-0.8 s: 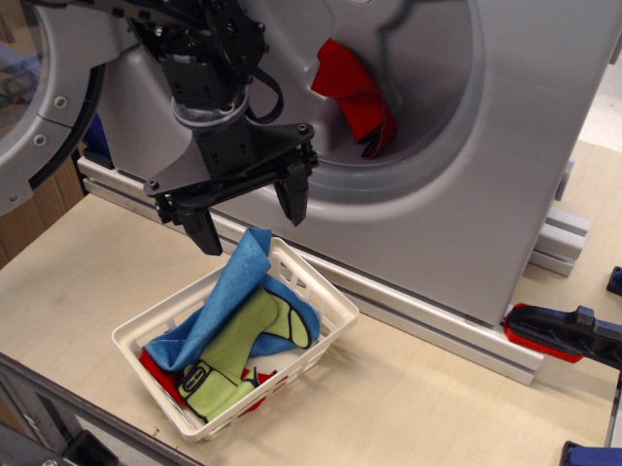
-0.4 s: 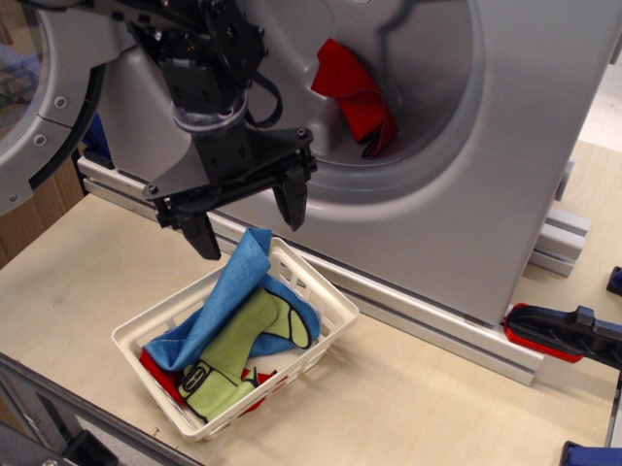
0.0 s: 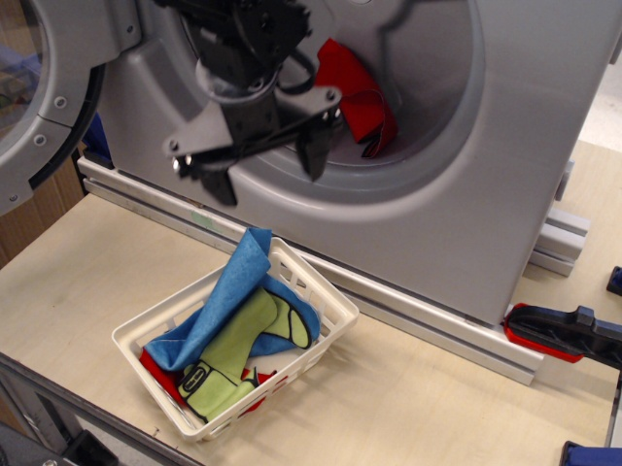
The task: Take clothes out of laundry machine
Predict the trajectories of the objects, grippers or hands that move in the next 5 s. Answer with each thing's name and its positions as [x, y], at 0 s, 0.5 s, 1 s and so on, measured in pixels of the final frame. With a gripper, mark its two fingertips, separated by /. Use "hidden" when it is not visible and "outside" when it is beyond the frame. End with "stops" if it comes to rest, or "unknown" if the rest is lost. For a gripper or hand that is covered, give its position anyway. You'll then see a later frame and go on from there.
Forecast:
red cloth: [357, 96] [357, 96] [357, 96] [359, 103] [347, 103] [328, 109] [294, 146] [266, 256] [245, 291] [237, 314] [245, 316]
black robot gripper: [229, 205]/[315, 180] [257, 150]/[337, 118] [305, 121]/[379, 87] [332, 136]/[400, 108] [343, 140]/[381, 125] [345, 143]/[356, 139] [317, 181]/[330, 175] [289, 291]/[305, 284] [264, 324]/[279, 317] [236, 349]/[270, 331] [208, 340]/[279, 301]

